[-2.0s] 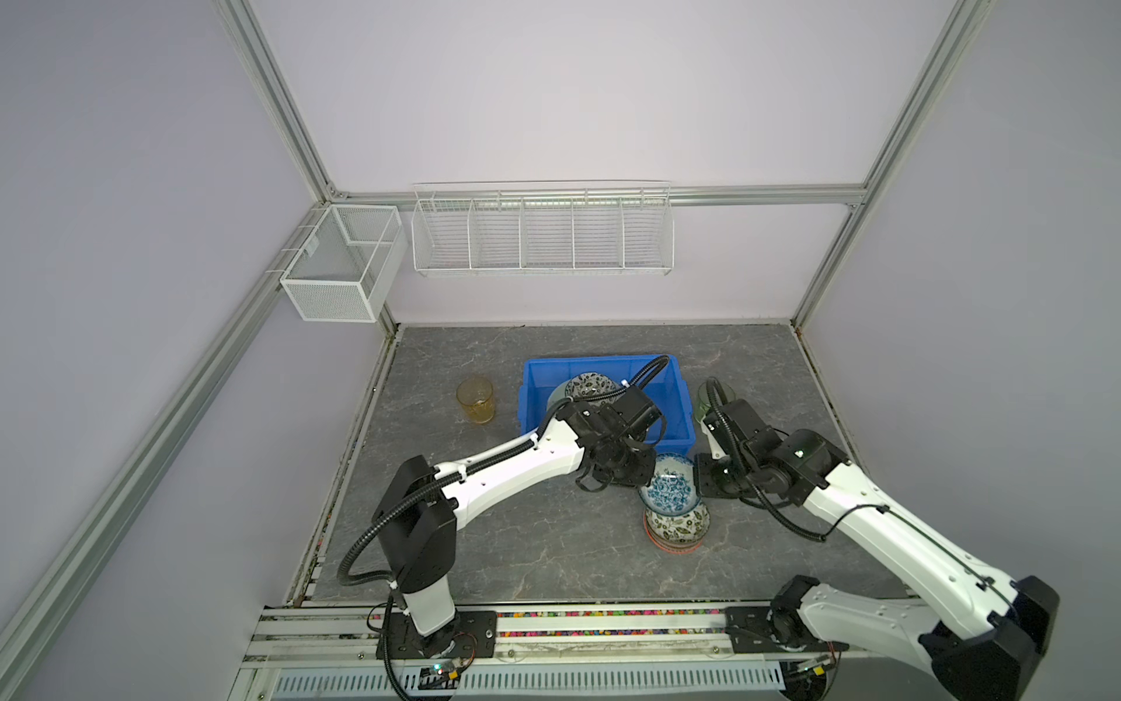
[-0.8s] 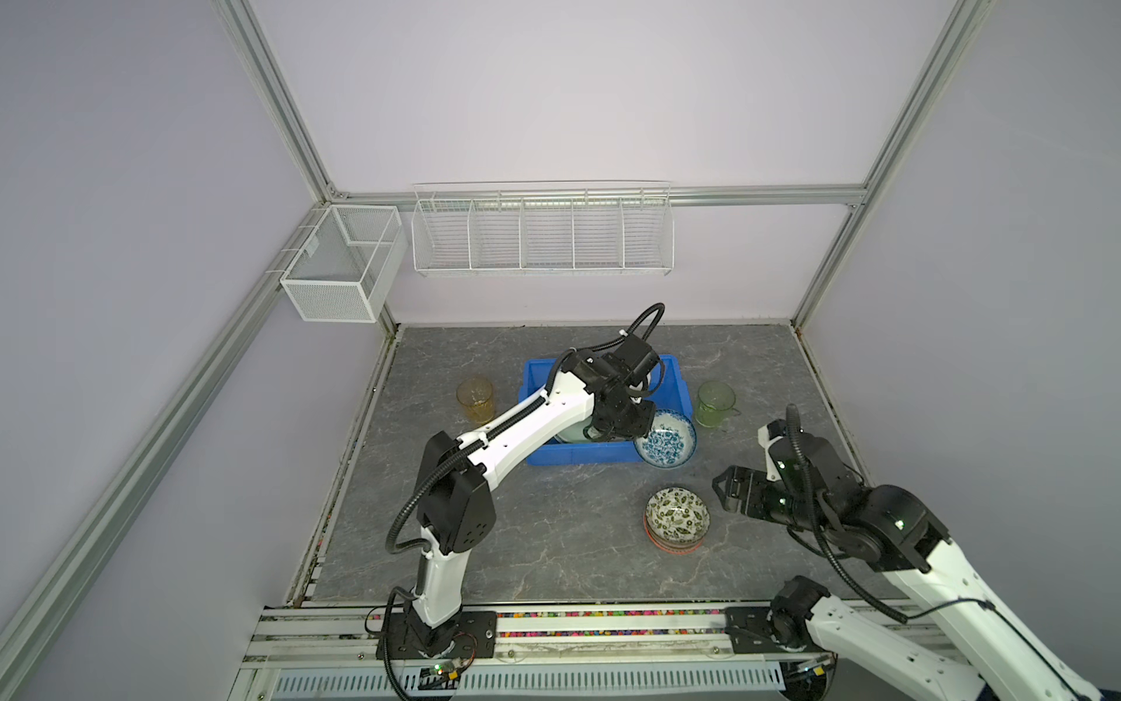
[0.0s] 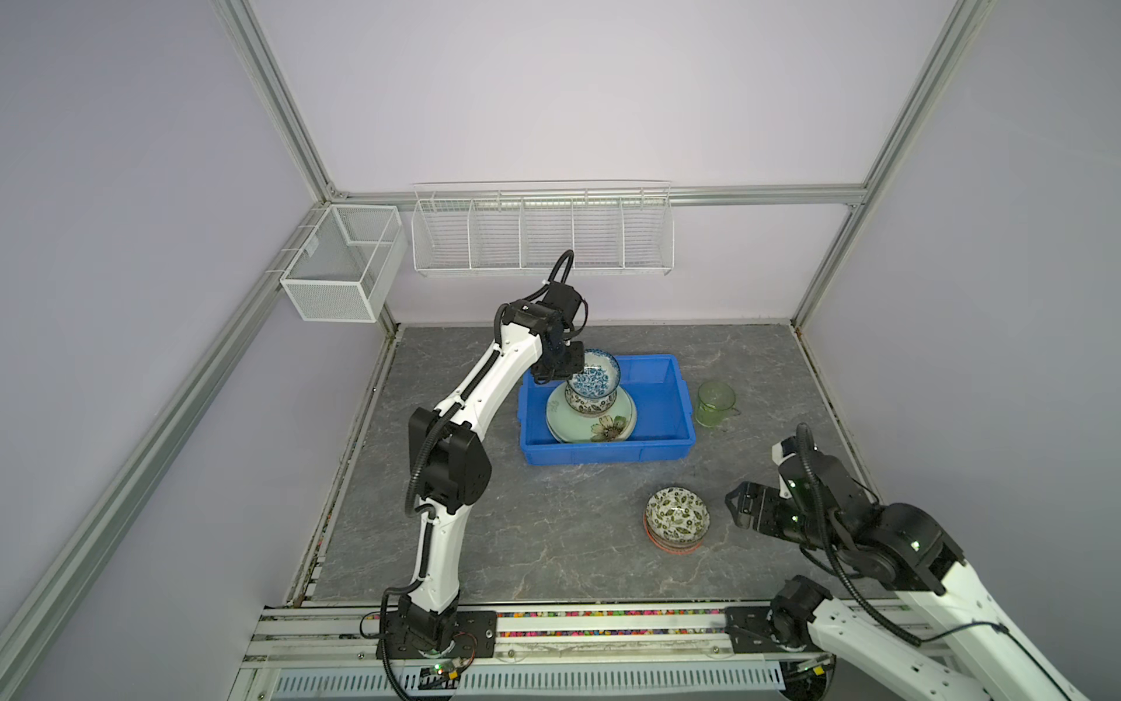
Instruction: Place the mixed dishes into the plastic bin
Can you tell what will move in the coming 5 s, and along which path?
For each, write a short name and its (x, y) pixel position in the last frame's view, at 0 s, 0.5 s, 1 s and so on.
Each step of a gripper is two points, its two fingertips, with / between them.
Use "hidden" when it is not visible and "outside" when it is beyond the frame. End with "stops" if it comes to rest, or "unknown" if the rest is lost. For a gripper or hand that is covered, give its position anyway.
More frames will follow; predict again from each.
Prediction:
robot's left gripper: (570, 377)/(573, 377) (571, 382)/(573, 382) (573, 388)/(575, 388) (573, 390)/(577, 389) (568, 393)/(586, 391) (555, 384)/(594, 379) (538, 394)/(580, 392) (501, 415)/(548, 414) (486, 427)/(534, 425) (485, 433)/(534, 429) (508, 438)/(554, 433)
robot's right gripper: (727, 499)/(769, 510) (728, 501)/(770, 512) (731, 506)/(774, 518) (731, 506)/(773, 518) (730, 507)/(772, 518) (716, 508)/(760, 519) (688, 510)/(735, 520) (687, 515)/(710, 519) (692, 517)/(706, 519) (698, 518)/(704, 519) (702, 515)/(704, 515)

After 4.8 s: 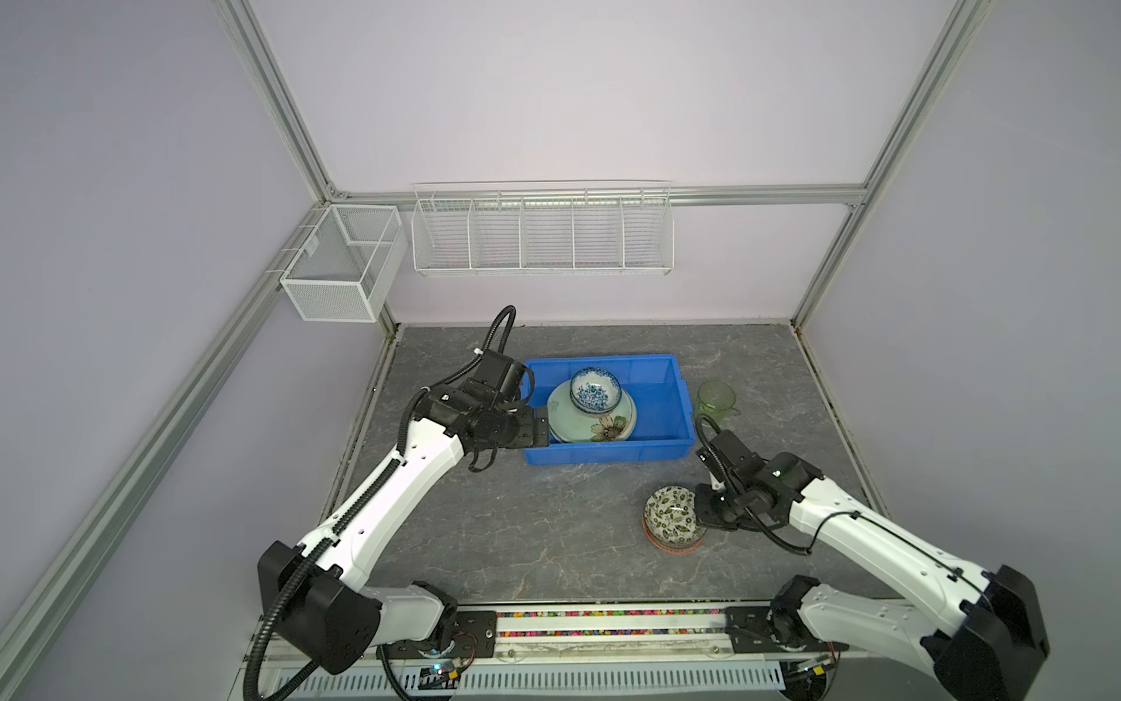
black and white leaf-patterned bowl: (674, 513) (674, 502) (672, 494) (671, 488) (671, 486) (671, 485) (671, 485) (668, 482) (663, 479) (661, 471) (659, 464)
robot's left gripper: (499, 436)/(547, 432) (523, 443)/(569, 439) (585, 460)/(631, 466) (612, 469)/(652, 477) (622, 471)/(656, 479) (627, 474)/(651, 479) (629, 474)/(649, 479) (633, 475)/(646, 478) (635, 476)/(641, 477) (634, 477)/(637, 478) (635, 465)/(637, 466)
robot's right gripper: (701, 518)/(704, 518) (702, 505)/(704, 506) (700, 494)/(702, 494) (697, 487)/(700, 487) (697, 486)/(700, 486) (698, 486)/(701, 486) (698, 486)/(700, 486) (696, 483)/(699, 483) (690, 481)/(692, 481) (683, 477)/(692, 478) (680, 469)/(712, 474)

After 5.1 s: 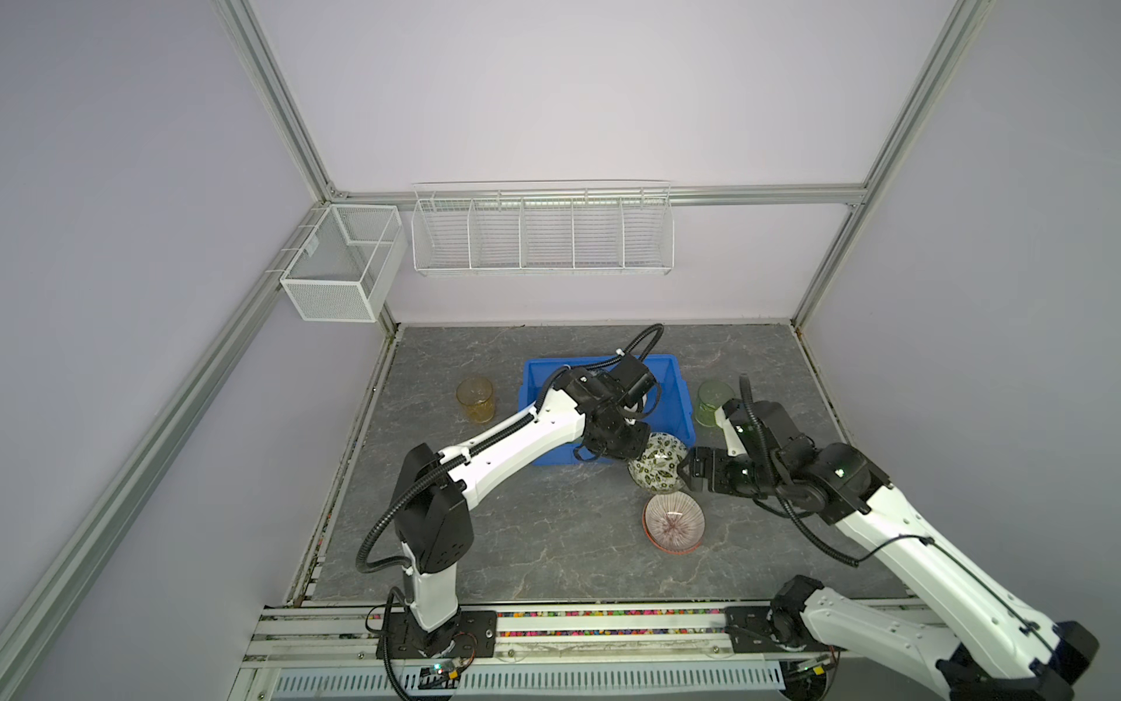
black and white leaf-patterned bowl: (659, 463) (629, 401) (601, 378) stops
robot's left gripper: (632, 456)/(634, 457) (602, 399)/(604, 399) (577, 376)/(579, 376) (575, 383)/(577, 383) (575, 382)/(578, 382) (574, 383)/(581, 383) (570, 381)/(592, 381) (553, 383)/(593, 382) (514, 412)/(558, 411) (482, 436)/(529, 431) (474, 443)/(521, 437)
robot's right gripper: (679, 470)/(722, 476) (699, 488)/(740, 495) (718, 500)/(760, 509) (720, 501)/(763, 511) (719, 500)/(762, 510) (719, 500)/(762, 510) (714, 500)/(757, 510) (696, 498)/(744, 507) (691, 509)/(718, 512) (691, 514)/(708, 514) (685, 510)/(696, 510)

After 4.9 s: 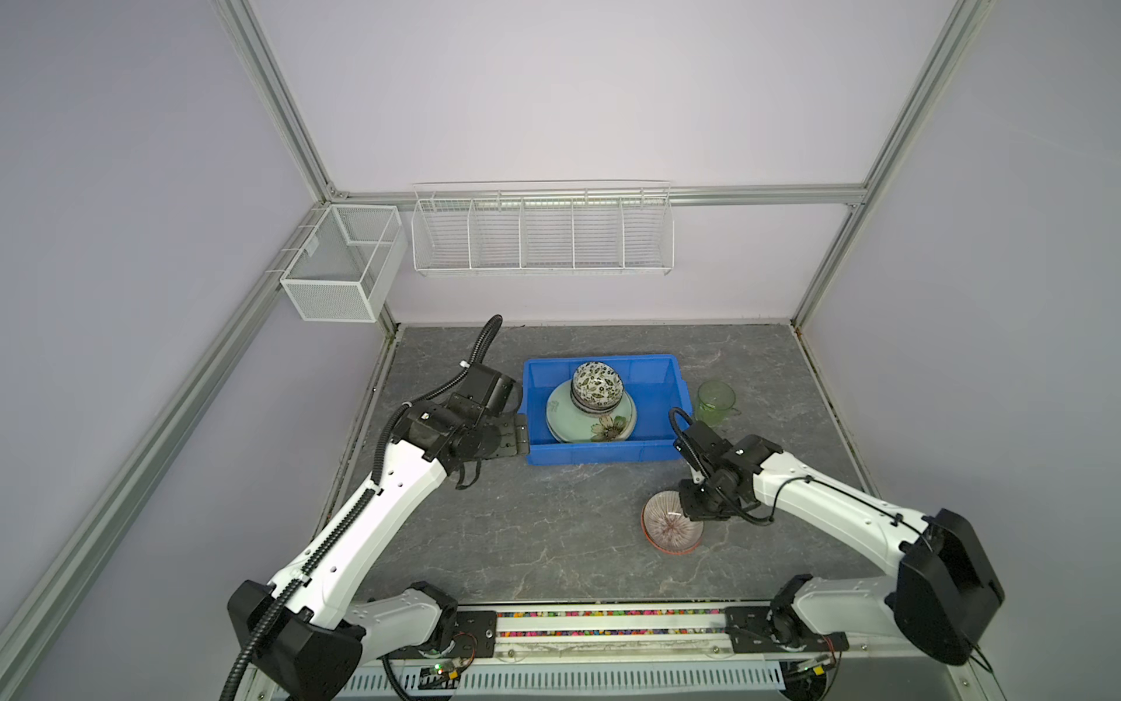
pink striped bowl: (673, 519) (669, 519) (664, 512) (657, 510) (655, 507) (656, 501) (657, 495) (661, 493) (664, 491) (660, 480) (632, 435)
robot's left gripper: (474, 443)/(521, 437) (474, 443)/(522, 437) (483, 448)/(529, 441) (499, 455)/(543, 447) (546, 477)/(589, 471) (592, 494)/(633, 493) (618, 490)/(646, 491) (635, 489)/(644, 490) (639, 491)/(641, 491) (639, 481)/(642, 481) (620, 436)/(622, 436)
robot's right gripper: (687, 513)/(700, 513) (685, 506)/(694, 505) (686, 509)/(691, 509) (683, 504)/(685, 504) (682, 501)/(684, 501) (684, 496)/(685, 496) (684, 491)/(686, 491) (690, 491)/(691, 491) (692, 489)/(695, 489) (685, 479)/(698, 480) (689, 475)/(727, 480)

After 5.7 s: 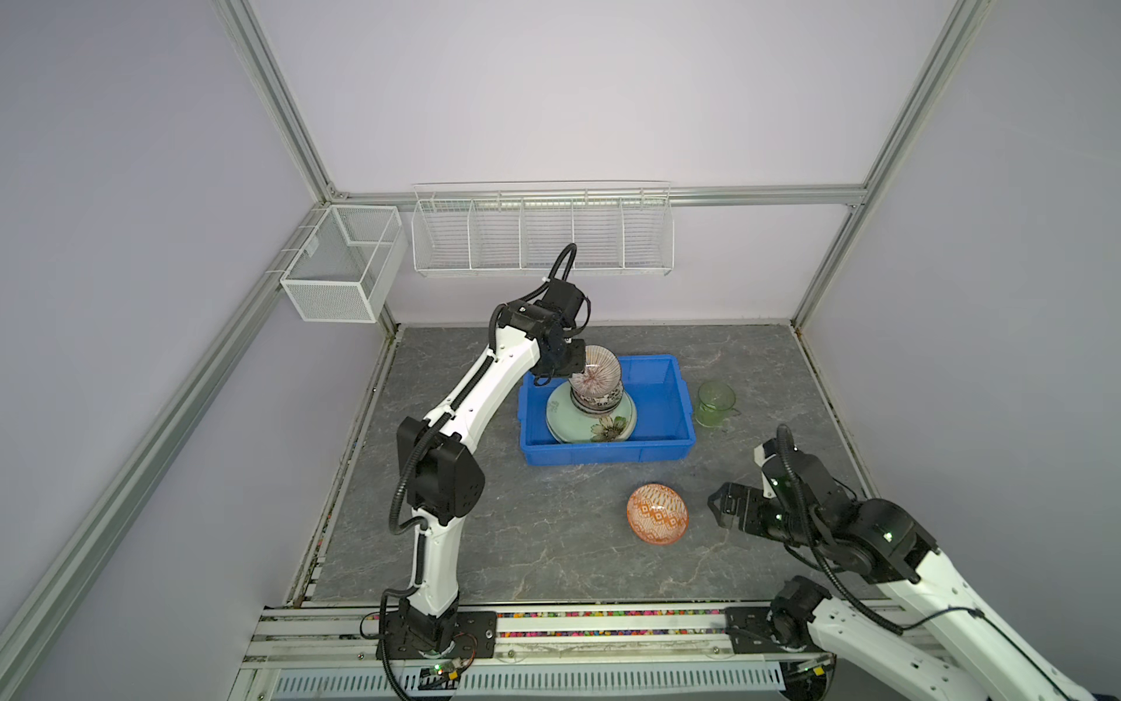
robot's left gripper: (570, 371)/(572, 371) (575, 372)/(576, 372) (575, 379)/(577, 379) (578, 380)/(580, 380) (578, 380)/(583, 380) (576, 376)/(588, 376) (573, 376)/(595, 376) (560, 366)/(603, 366) (538, 383)/(584, 383) (505, 436)/(553, 432) (482, 473)/(531, 462)
robot's right gripper: (710, 501)/(756, 512) (716, 508)/(763, 522) (718, 513)/(765, 527) (720, 515)/(768, 529) (720, 515)/(768, 529) (721, 514)/(769, 528) (722, 514)/(769, 528) (712, 513)/(759, 527) (679, 508)/(722, 519) (666, 511)/(692, 516) (669, 515)/(681, 516)

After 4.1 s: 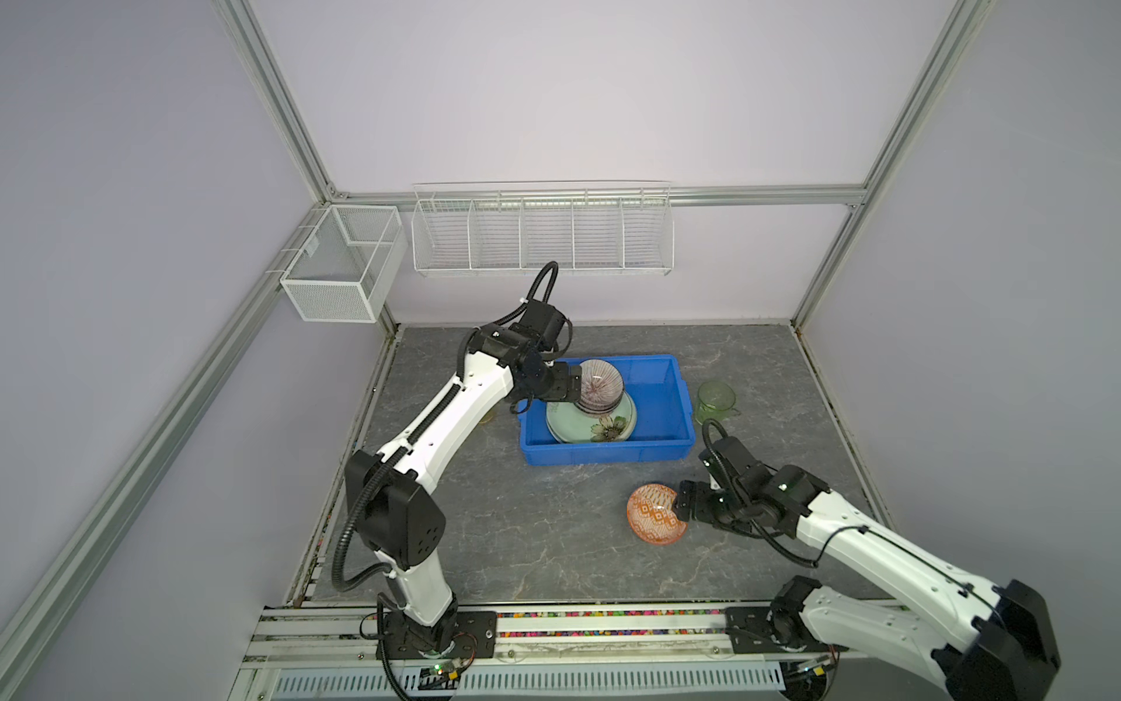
orange patterned bowl: (657, 513) (657, 513) (656, 513) (652, 508) (651, 496) (658, 491) (664, 485) (664, 479) (653, 452) (628, 398) (611, 375)
robot's left gripper: (530, 394)/(577, 394) (499, 445)/(548, 440) (480, 477)/(529, 465) (492, 480)/(539, 465) (573, 471)/(620, 469) (618, 467)/(644, 470) (635, 469)/(651, 472) (640, 474)/(644, 474) (636, 458)/(639, 459) (601, 393)/(604, 393) (587, 367)/(590, 367)
robot's right gripper: (673, 507)/(714, 517) (667, 513)/(689, 517) (670, 515)/(680, 516) (673, 513)/(676, 513) (670, 499)/(673, 499) (683, 492)/(686, 492) (691, 488)/(694, 489) (688, 480)/(691, 481) (682, 471)/(712, 476) (709, 491)/(750, 501) (740, 519)/(781, 535)

